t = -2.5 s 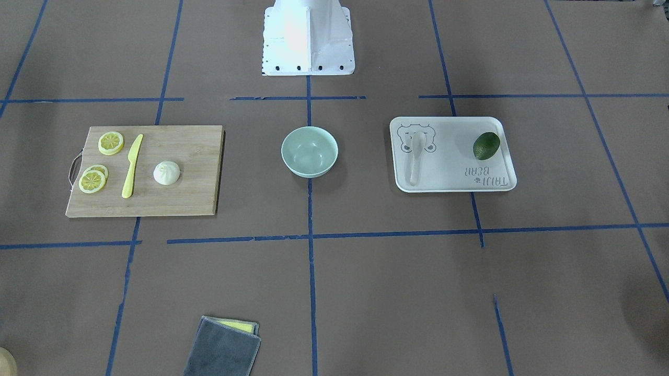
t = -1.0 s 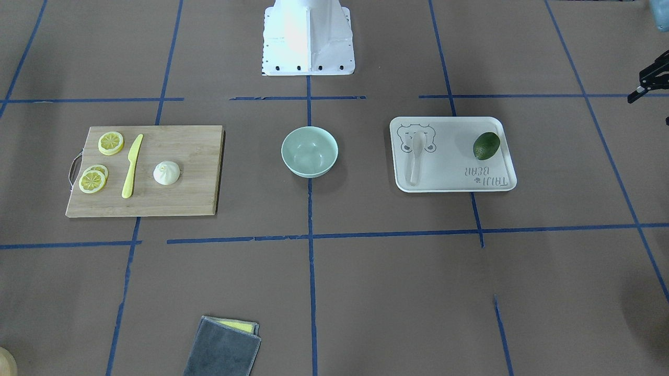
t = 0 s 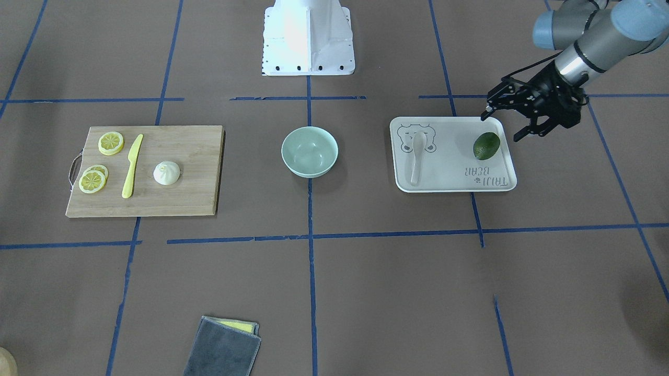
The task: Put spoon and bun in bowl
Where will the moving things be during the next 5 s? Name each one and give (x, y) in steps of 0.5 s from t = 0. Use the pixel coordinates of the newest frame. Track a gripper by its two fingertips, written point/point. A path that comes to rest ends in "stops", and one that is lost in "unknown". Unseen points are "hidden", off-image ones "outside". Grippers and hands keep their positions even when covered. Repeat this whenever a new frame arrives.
white spoon: (416, 156) (416, 156) (416, 156) (416, 156) (416, 156) (415, 155) (396, 152) (377, 149) (350, 150) (318, 157) (315, 164)
robot's left gripper: (513, 139)/(483, 119) (467, 157)/(436, 140) (448, 163)/(416, 149) (433, 165)/(401, 152) (430, 168)/(402, 157) (424, 169)/(406, 162) (417, 167)/(411, 165) (405, 158)/(399, 156) (343, 152)/(337, 151) (318, 159)/(312, 159) (326, 160)/(313, 160)

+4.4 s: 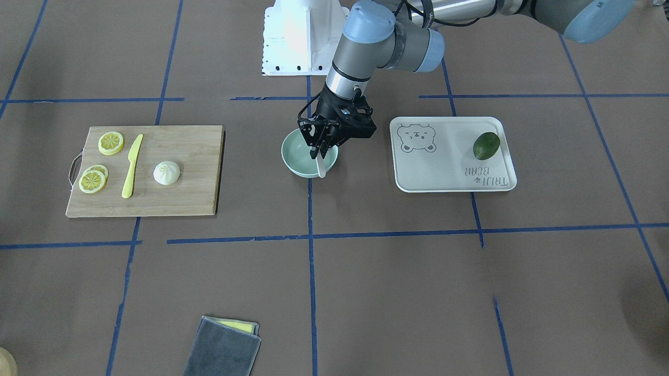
round white bun: (166, 172) (166, 172) (166, 172) (166, 172) (166, 172) (166, 172) (166, 172) (166, 172) (166, 173) (166, 173) (190, 173)
robot's left gripper: (319, 157)/(313, 157) (321, 160)/(314, 160) (340, 155)/(315, 153) (401, 149)/(376, 142) (458, 149)/(431, 141) (465, 147)/(437, 139) stops
robot's right gripper: outside outside outside (38, 127)/(4, 139) (143, 149)/(110, 156) (180, 165)/(145, 171) (181, 167)/(146, 171) (181, 168)/(149, 171) (184, 168)/(154, 171) (180, 170)/(161, 172) (193, 170)/(177, 172)

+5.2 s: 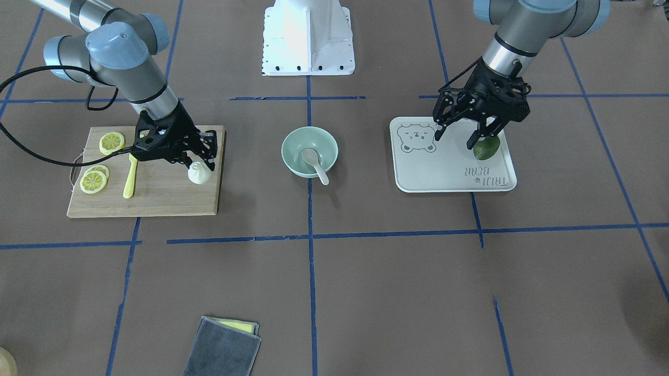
round white bun: (200, 172) (274, 150) (292, 144) (300, 142) (301, 147) stops
robot's left gripper: (467, 148)/(437, 139) (470, 147)/(440, 139) (470, 147)/(441, 139) (471, 147)/(441, 139) (471, 148)/(441, 140) (480, 147)/(451, 139) (554, 150)/(521, 140) (647, 147)/(610, 135) outside/(644, 127) outside/(653, 115) outside/(667, 109)
robot's right gripper: (211, 168)/(195, 171) (288, 148)/(273, 149) (308, 140)/(292, 141) (313, 139)/(295, 141) (318, 137)/(288, 139) (291, 139)/(258, 140) (200, 134)/(166, 137) (93, 130)/(54, 136) outside outside outside

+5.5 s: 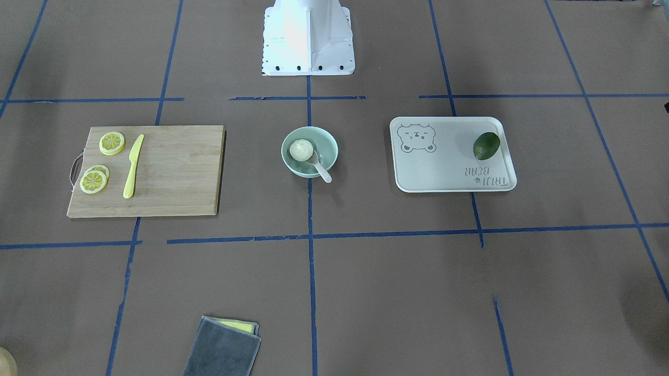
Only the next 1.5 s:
robot's left gripper: outside/(667, 110) outside outside outside

